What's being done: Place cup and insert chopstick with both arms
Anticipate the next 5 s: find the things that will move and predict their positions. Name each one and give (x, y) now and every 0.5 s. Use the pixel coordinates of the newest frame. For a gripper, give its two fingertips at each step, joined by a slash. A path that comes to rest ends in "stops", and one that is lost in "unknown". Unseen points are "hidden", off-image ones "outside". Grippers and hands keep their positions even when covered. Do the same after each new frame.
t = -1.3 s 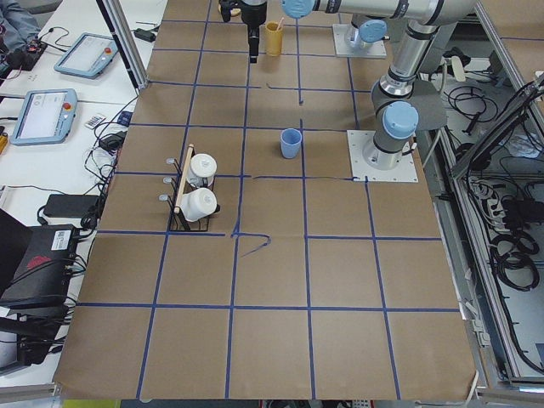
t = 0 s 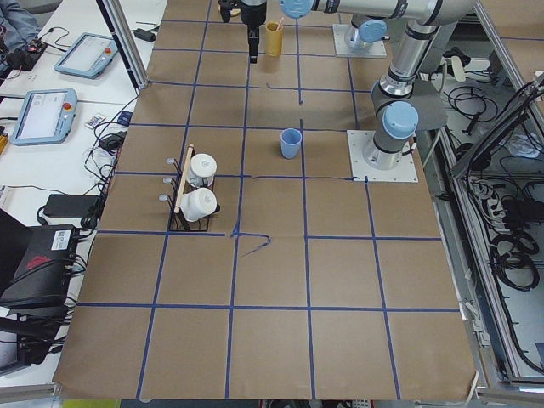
light blue cup: (291, 143) (291, 143) (291, 143) (291, 143) (291, 143) (291, 143) (293, 143) (286, 124) (276, 98) (273, 84) (274, 77)
left gripper: (253, 63)/(253, 59) (254, 63)/(254, 59) (258, 74)/(258, 70) (271, 111)/(272, 105) (285, 148)/(286, 141) (291, 156)/(290, 146) (294, 155)/(293, 147) (289, 132)/(287, 126) (280, 102)/(278, 95) (278, 86)/(276, 80) (276, 78)/(273, 73)

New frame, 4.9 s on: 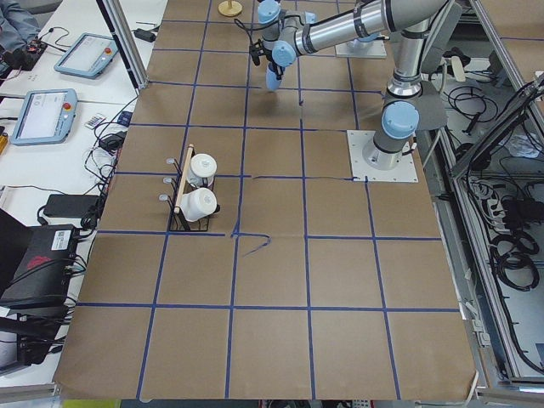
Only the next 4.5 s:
pink chopstick: hidden hidden hidden hidden hidden (272, 43) (273, 57) (274, 66) (275, 73) (275, 73)
left gripper: (279, 79)/(276, 74) (268, 75)/(266, 71) (257, 71)/(256, 67) (250, 68)/(250, 65) stops

